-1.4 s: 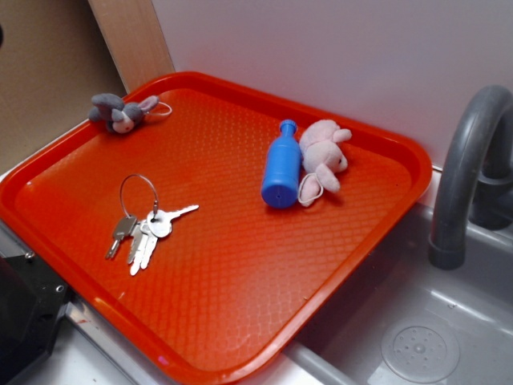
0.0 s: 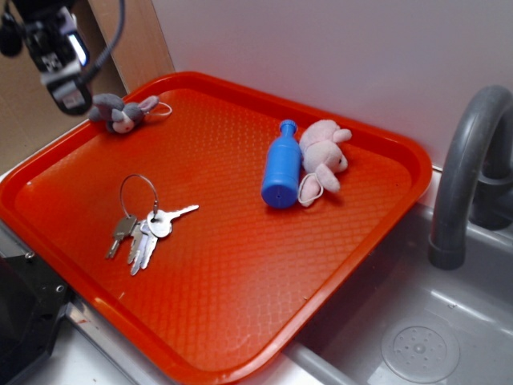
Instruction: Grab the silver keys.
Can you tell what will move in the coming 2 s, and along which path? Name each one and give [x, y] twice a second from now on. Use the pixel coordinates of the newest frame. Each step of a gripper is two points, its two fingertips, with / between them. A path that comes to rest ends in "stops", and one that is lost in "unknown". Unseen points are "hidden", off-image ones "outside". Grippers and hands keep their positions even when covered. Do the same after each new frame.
robot's right gripper: [88, 64]/[91, 98] [128, 132]/[117, 171] [154, 184]/[141, 218] [150, 202]/[142, 218] [131, 177]/[128, 187]

